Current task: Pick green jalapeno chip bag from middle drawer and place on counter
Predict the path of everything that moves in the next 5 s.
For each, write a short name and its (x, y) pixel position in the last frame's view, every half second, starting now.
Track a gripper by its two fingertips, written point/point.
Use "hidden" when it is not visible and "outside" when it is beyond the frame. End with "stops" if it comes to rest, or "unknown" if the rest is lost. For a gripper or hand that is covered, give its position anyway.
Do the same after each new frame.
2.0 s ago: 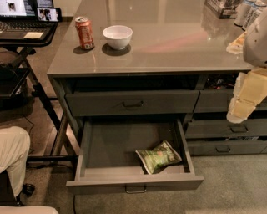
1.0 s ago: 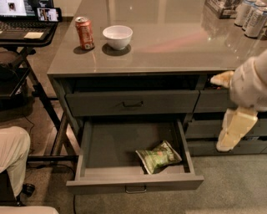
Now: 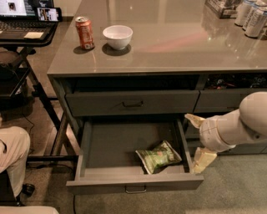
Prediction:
robot gripper with yellow fingers: (186, 116)/(195, 172) (177, 121)/(185, 171) (174, 120)/(183, 171) (168, 120)/(180, 165) (165, 121)/(177, 161) (163, 122)/(174, 159) (162, 125)/(173, 159) (163, 127)/(173, 162) (162, 130)/(171, 163) (159, 134)/(167, 168) (157, 138)/(165, 171)

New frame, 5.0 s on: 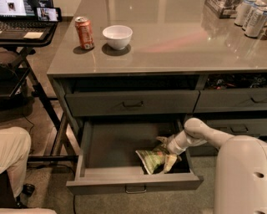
green jalapeno chip bag: (159, 158) (158, 158) (157, 158) (156, 157) (155, 155) (151, 150) (147, 143) (146, 142) (146, 138) (151, 127) (157, 108)
robot gripper with yellow fingers: (157, 138)/(165, 171) (153, 143)/(161, 167) (152, 146)/(159, 165) (151, 147)/(157, 164) (151, 145)/(156, 163) (147, 140)/(153, 158) (143, 132)/(150, 152) (142, 131)/(149, 150) (142, 127)/(149, 148) (148, 115)/(154, 139) (156, 94)/(160, 120)

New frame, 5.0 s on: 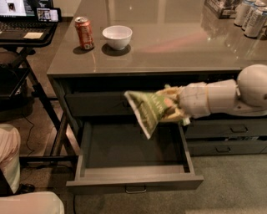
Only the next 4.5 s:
green jalapeno chip bag: (157, 108) (159, 94) (161, 79) (162, 67) (167, 56) (170, 47) (166, 40) (162, 41) (160, 42) (159, 42)
robot gripper with yellow fingers: (156, 94)/(160, 120) (159, 80)/(159, 106) (162, 66)/(159, 91) (165, 54)/(158, 79) (171, 46)/(161, 67) (174, 38)/(163, 57) (169, 33)/(158, 51) (166, 33)/(156, 51) (163, 33)/(154, 51) (162, 33)/(154, 51)

